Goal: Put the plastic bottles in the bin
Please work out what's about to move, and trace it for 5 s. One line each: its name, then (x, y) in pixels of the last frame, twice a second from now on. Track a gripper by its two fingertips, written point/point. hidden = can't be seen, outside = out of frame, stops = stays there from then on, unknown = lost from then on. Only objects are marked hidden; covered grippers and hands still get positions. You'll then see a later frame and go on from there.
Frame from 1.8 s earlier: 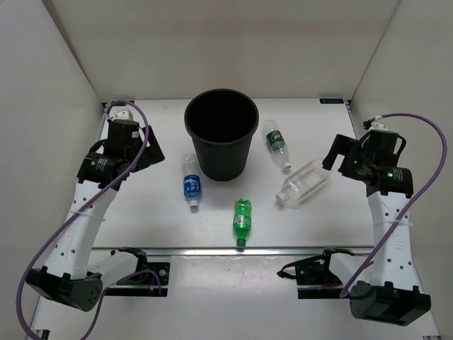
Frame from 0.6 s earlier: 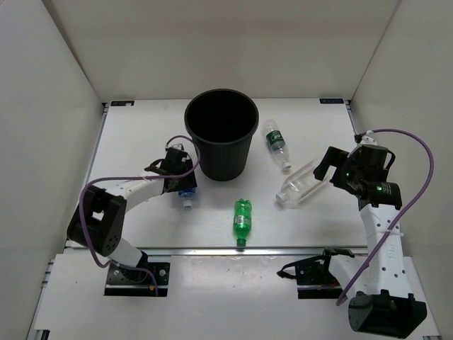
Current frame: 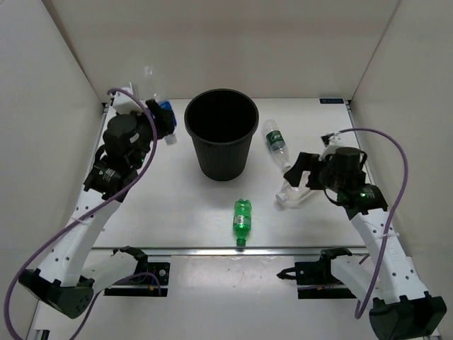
clear bottle with blue label: (160, 105) (200, 121) (224, 129) (223, 128) (222, 128) (220, 128) (216, 127) (219, 127) stops
green plastic bottle: (242, 222) (242, 222) (243, 222) (248, 198) (258, 136) (232, 132) hidden hidden hidden hidden hidden
robot's left gripper: (155, 115)/(173, 112) (199, 105)/(223, 104) (181, 91)/(209, 91) (143, 163)/(168, 157) (158, 213)/(180, 205) (160, 210)/(182, 204) (157, 197)/(180, 191) (159, 186)/(182, 181) (159, 187)/(182, 183) (157, 189)/(180, 185) (157, 192)/(179, 187)
robot's right gripper: (285, 175)/(308, 176) (246, 203)/(268, 200) (233, 207)/(256, 203) (239, 211)/(255, 208) (252, 118)/(270, 116) (218, 96)/(243, 89) (298, 115)/(326, 123) (299, 174)/(324, 188) (272, 194)/(295, 209) (274, 188)/(292, 203) (277, 191)/(290, 203)

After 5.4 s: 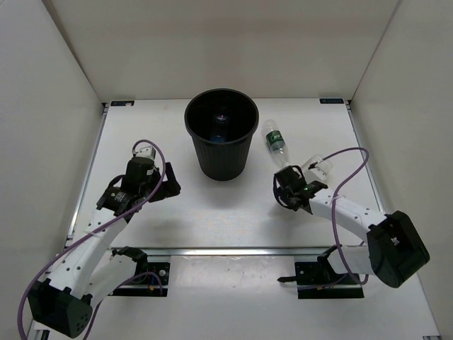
large clear square bottle: (306, 178) (309, 149) (261, 101) (214, 102) (220, 119) (223, 139) stops
clear bottle with green label: (277, 144) (277, 144) (277, 144) (277, 144) (277, 144) (277, 144) (277, 144) (277, 144) (261, 109) (233, 71) (229, 112)
robot's left gripper: (156, 192)/(179, 187) (159, 191)/(181, 186) (160, 187)/(182, 182) (158, 185)/(180, 180) (157, 184)/(179, 178) (156, 177)/(178, 171) (145, 143)/(167, 134) (139, 147)/(160, 137) (140, 173)/(162, 163) (145, 200)/(166, 189) (142, 193)/(164, 183)
robot's right gripper: (282, 192)/(290, 199) (296, 165)/(305, 172) (261, 110)/(271, 110) (226, 127)/(234, 124) (228, 124)/(249, 119) (287, 113)/(310, 116) (276, 147)/(297, 146) (272, 147)/(286, 146) (276, 124)/(289, 123) (218, 81)/(231, 73) (235, 98)/(257, 91)

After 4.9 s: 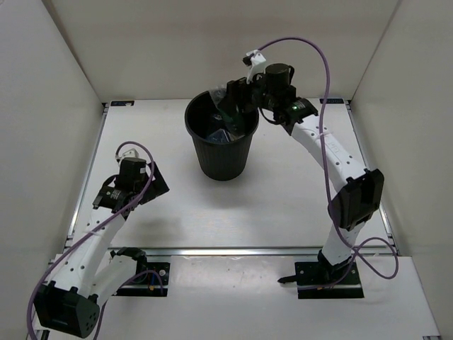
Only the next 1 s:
robot's left gripper: (143, 197)/(165, 186) (135, 174)/(158, 164) (137, 167)/(160, 158)
robot's right gripper: (219, 104)/(240, 94) (321, 136)/(347, 146) (332, 165)/(359, 177)

